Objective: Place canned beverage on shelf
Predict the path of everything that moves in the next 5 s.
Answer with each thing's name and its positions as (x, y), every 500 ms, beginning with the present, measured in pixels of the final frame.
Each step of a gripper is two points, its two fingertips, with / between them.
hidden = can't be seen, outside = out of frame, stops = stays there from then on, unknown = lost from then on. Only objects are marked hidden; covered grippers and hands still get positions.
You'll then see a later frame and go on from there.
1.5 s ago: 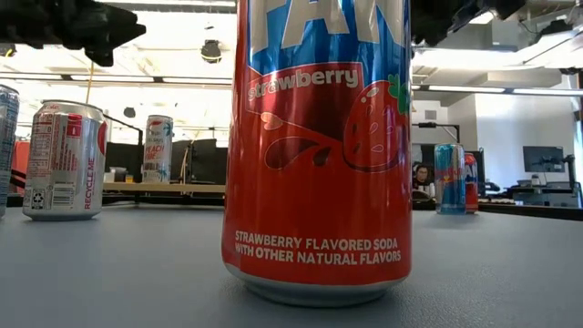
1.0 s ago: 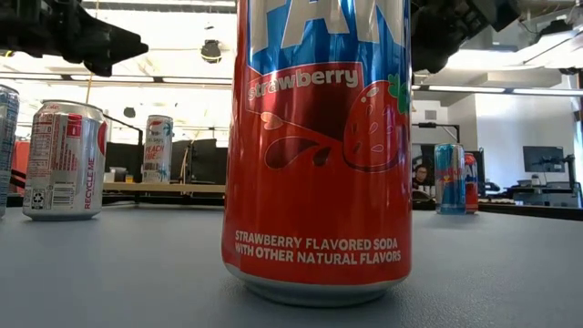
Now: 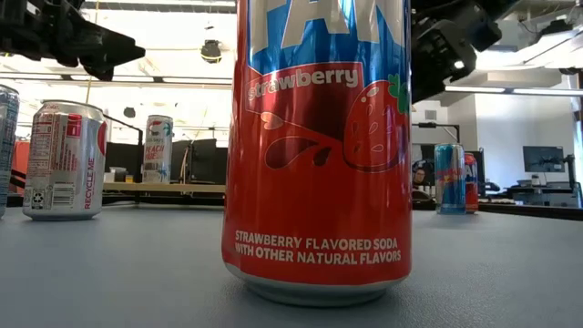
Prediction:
robot's left gripper: (142, 51)/(134, 44) (142, 54)/(133, 47) (141, 58)/(133, 52) (140, 62)/(132, 56) (140, 62)/(132, 56) (140, 62)/(132, 56) (140, 63)/(132, 56) (140, 63)/(132, 57) (143, 70)/(136, 65) stops
robot's right gripper: (365, 118)/(343, 130) (361, 97)/(342, 111) (386, 107)/(402, 110) (423, 140)/(447, 135) (434, 160)/(457, 154) (434, 160)/(454, 155) (436, 158)/(448, 155) (410, 122)/(422, 124) (345, 51)/(354, 57) (255, 65)/(263, 71) (240, 115)/(245, 118)

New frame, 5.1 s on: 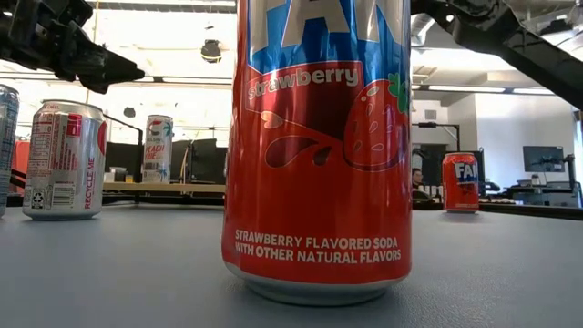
robot's left gripper: (142, 72)/(135, 67) (141, 74)/(135, 68) (141, 72)/(133, 67) (141, 73)/(133, 67) (140, 72)/(132, 66) (140, 72)/(132, 66) (139, 71)/(131, 65) (137, 69)/(127, 63) (140, 72)/(133, 66) (178, 70)/(179, 66) (242, 86)/(246, 77)
robot's right gripper: (241, 120)/(247, 124) (245, 124)/(252, 128) (245, 122)/(252, 127) (248, 95)/(256, 103) (267, 96)/(269, 103) (271, 107)/(271, 107) (271, 106)/(271, 106) (268, 108)/(268, 108) (273, 116)/(273, 116) (290, 102)/(290, 102) (313, 85)/(313, 85)

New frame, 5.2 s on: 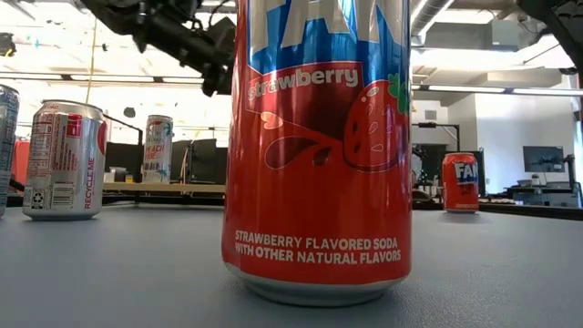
blue and silver Red Bull can: hidden hidden hidden (179, 197) (161, 197) (153, 197) (158, 196) (186, 151) (190, 131) (175, 90) (158, 58)
robot's left gripper: (255, 93)/(263, 83) (260, 127)/(273, 123) (255, 137)/(268, 134) (245, 119)/(232, 107) (192, 136)/(147, 119) (183, 194)/(128, 193) (190, 205)/(144, 210) (215, 154)/(183, 162) (218, 132)/(192, 145) (208, 106)/(184, 118) (171, 46)/(157, 56)
robot's right gripper: (320, 89)/(320, 89) (326, 91)/(326, 91) (327, 91)/(327, 91) (330, 74)/(330, 74) (323, 64)/(323, 64) (317, 58)/(317, 58) (317, 58)/(317, 58) (325, 64)/(325, 64) (326, 45)/(326, 45) (338, 12)/(338, 12) (346, 7)/(346, 7)

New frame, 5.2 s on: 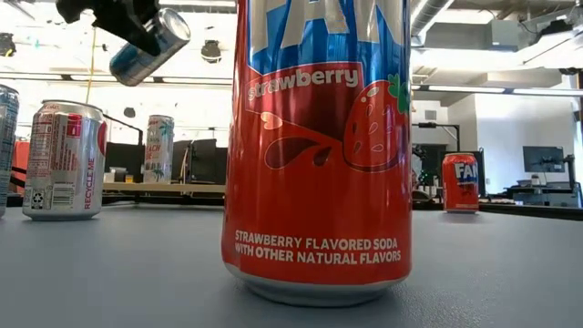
blue and silver Red Bull can: (150, 47) (155, 47) (160, 47) (167, 45) (176, 40) (182, 37) (183, 38) (191, 33) (202, 38) (201, 35) (210, 53)
robot's left gripper: (176, 41)/(164, 52) (197, 29)/(179, 25) (192, 45)/(174, 41) (195, 35)/(176, 28) (201, 29)/(182, 23) (206, 27)/(188, 23) (206, 28)/(188, 25) (214, 18)/(199, 14) (224, 24)/(209, 21) (223, 19)/(207, 15) (216, 29)/(198, 28)
robot's right gripper: outside outside outside outside outside outside outside (205, 4)/(214, 4) outside outside (216, 14)/(221, 13)

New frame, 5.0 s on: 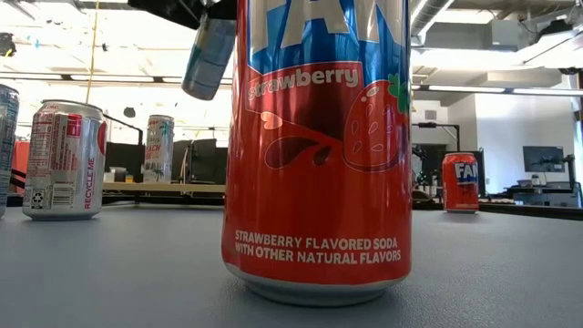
blue and silver Red Bull can: (210, 53) (215, 49) (218, 47) hidden hidden hidden hidden hidden hidden hidden (199, 16)
robot's left gripper: (216, 29)/(198, 28) (179, 12)/outside (140, 27)/outside (158, 28)/outside (177, 4)/outside outside outside outside outside outside (199, 14)/outside
robot's right gripper: (216, 14)/(221, 13) (223, 21)/(227, 22) outside outside outside outside outside outside outside outside (260, 6)/(262, 19)

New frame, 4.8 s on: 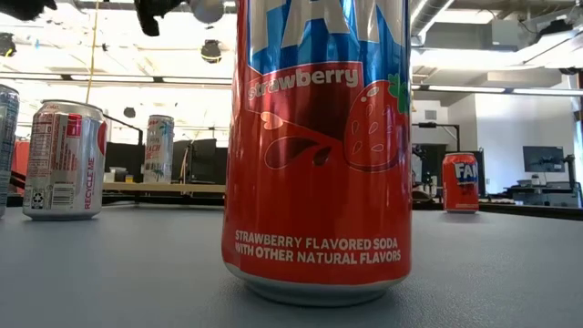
blue and silver Red Bull can: (207, 2) (189, 38) (194, 39) (200, 44) (202, 51) (200, 50) (200, 57) (203, 84) (206, 111) (206, 140) (210, 146)
robot's left gripper: outside (209, 27)/(206, 18) (216, 25)/(211, 17) (222, 30)/(215, 23) (225, 33)/(217, 25) (225, 32)/(215, 24) (223, 40)/(212, 33) (183, 61)/(182, 63) (173, 52)/(174, 49) (170, 58)/(170, 56) (171, 58)/(170, 56)
robot's right gripper: outside/(252, 6) outside/(248, 8) outside/(228, 4) outside/(222, 5) (205, 3)/(209, 18) outside/(203, 7) (204, 9)/(206, 16) (217, 40)/(222, 48) (212, 86)/(219, 93) (198, 109)/(206, 115) (201, 117)/(212, 124)

